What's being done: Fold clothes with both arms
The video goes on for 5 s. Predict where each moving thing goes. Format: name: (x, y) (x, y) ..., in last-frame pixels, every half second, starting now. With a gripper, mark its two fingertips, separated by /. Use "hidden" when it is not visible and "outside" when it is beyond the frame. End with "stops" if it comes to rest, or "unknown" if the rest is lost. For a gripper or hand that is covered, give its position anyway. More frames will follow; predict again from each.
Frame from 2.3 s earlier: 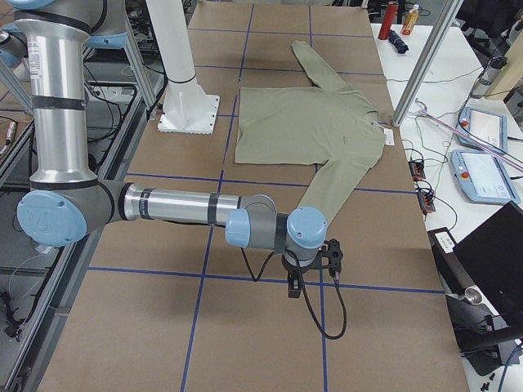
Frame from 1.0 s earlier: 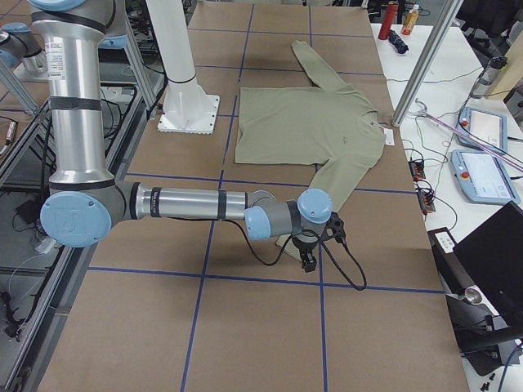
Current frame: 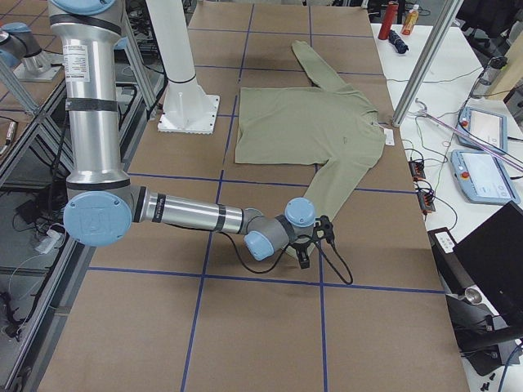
robot's right gripper: (296, 240)/(302, 263) (293, 239)/(299, 262) (289, 241)/(295, 263) (286, 242)/(292, 264) (288, 243)/(292, 261) (291, 243)/(295, 256) (293, 247)/(295, 251) (298, 232)/(298, 233) (324, 180)/(324, 181) (337, 122)/(337, 122) (330, 89)/(330, 89)

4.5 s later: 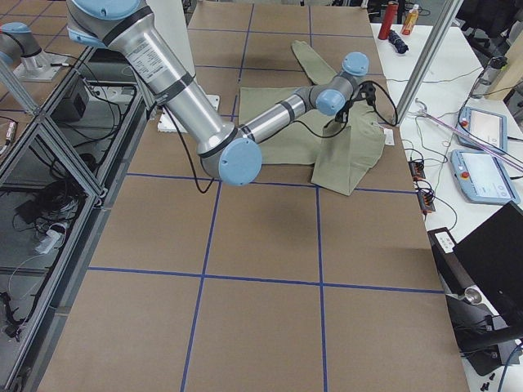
robot's left gripper: (308, 2)/(301, 8) (308, 2)/(301, 8) (308, 2)/(301, 8) (307, 2)/(301, 8) (308, 2)/(301, 8) (307, 7)/(303, 14) (301, 24)/(302, 30) (296, 34)/(300, 40) (295, 39)/(299, 46) stops
robot's right gripper: (337, 120)/(337, 121) (330, 88)/(330, 89) (316, 79)/(316, 79) (311, 75)/(311, 76) (306, 68)/(309, 76) (310, 67)/(312, 81) (321, 86)/(322, 99) (323, 114)/(327, 129) (327, 127)/(332, 143) stops

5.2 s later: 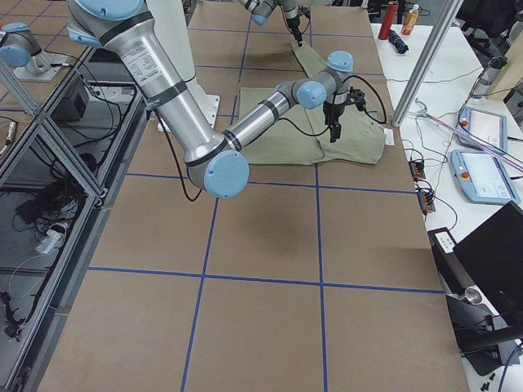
robot's left gripper: (296, 43)/(299, 47) (298, 45)/(298, 46) (299, 46)/(299, 46) (303, 48)/(303, 48) (316, 55)/(316, 55) (333, 65)/(333, 65) (330, 89)/(330, 89) (323, 113)/(323, 113) (317, 124)/(317, 124) (308, 131)/(312, 132) (306, 120)/(317, 122)
robot's right gripper: (327, 125)/(332, 142) (327, 125)/(332, 141) (328, 126)/(333, 143) (323, 136)/(327, 154) (314, 151)/(318, 169) (306, 165)/(310, 183) (306, 167)/(309, 185) (305, 167)/(309, 185) (306, 165)/(310, 184) stops

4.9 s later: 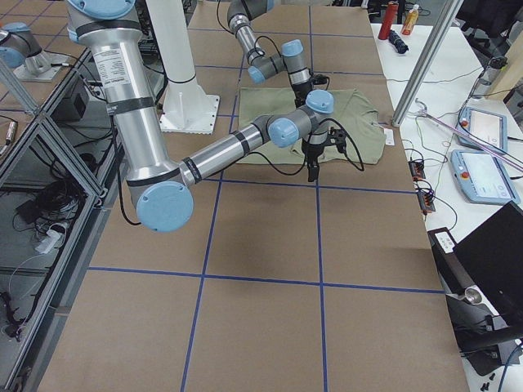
robot's left gripper: (306, 122)/(317, 124) (298, 96)/(304, 101) (285, 72)/(287, 76) (280, 65)/(283, 69) (280, 64)/(282, 68) (280, 64)/(282, 67) (280, 64)/(282, 67) (280, 64)/(282, 67) (279, 65)/(282, 68) (267, 70)/(270, 76) (244, 82)/(247, 89)
robot's right gripper: (307, 162)/(311, 180) (297, 154)/(298, 172) (263, 151)/(261, 168) (246, 152)/(244, 168) (243, 154)/(241, 168) (242, 155)/(240, 167) (240, 156)/(239, 166) (239, 159)/(239, 163) (240, 157)/(240, 158) (240, 150)/(240, 150) (241, 147)/(241, 148)

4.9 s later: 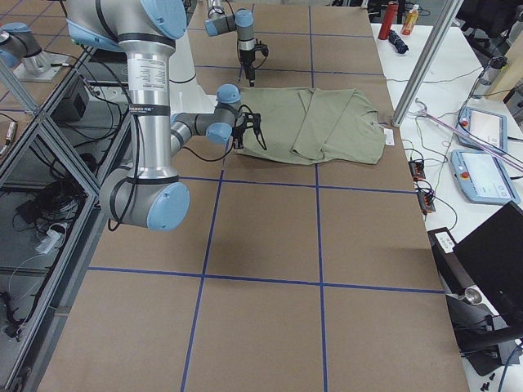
olive green long-sleeve shirt: (311, 126) (311, 126) (311, 126) (311, 126) (311, 126) (311, 126) (311, 125) (305, 122) (301, 119) stops
robot's left gripper: (247, 81)/(250, 88) (239, 85)/(243, 92) (241, 85)/(244, 93) (242, 86)/(245, 92) (242, 88)/(244, 92) (243, 90)/(243, 91) (246, 88)/(246, 88) (240, 79)/(240, 79) (222, 70)/(222, 71) (213, 67)/(213, 68) (233, 62)/(233, 62)
robot's right gripper: (241, 147)/(241, 148) (242, 147)/(242, 147) (242, 146)/(242, 147) (243, 147)/(243, 147) (243, 147)/(243, 148) (244, 147)/(244, 148) (244, 146)/(244, 146) (239, 141)/(239, 142) (231, 138)/(231, 138) (214, 131)/(214, 131) (236, 129)/(236, 130)

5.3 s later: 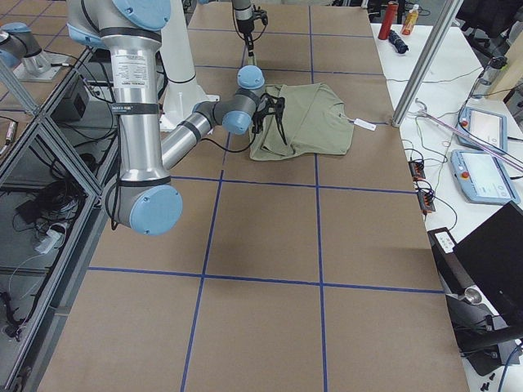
olive green long-sleeve shirt: (299, 120) (303, 119) (308, 118) (310, 118) stops
robot's left gripper: (251, 57)/(251, 57) (277, 53)/(278, 54) (303, 61)/(303, 61) (313, 73)/(313, 74) (320, 74)/(320, 75) (324, 74)/(324, 75) (324, 75)/(325, 75) (325, 75)/(325, 75) (323, 70)/(327, 77) (321, 64)/(327, 73) (320, 61)/(326, 70)
robot's right gripper: (260, 129)/(260, 129) (305, 121)/(305, 122) (331, 127)/(331, 128) (338, 142)/(338, 143) (342, 144)/(342, 145) (346, 144)/(346, 144) (348, 147)/(348, 147) (349, 145)/(348, 147) (347, 141)/(344, 152) (322, 140)/(318, 156) (298, 146)/(295, 163)

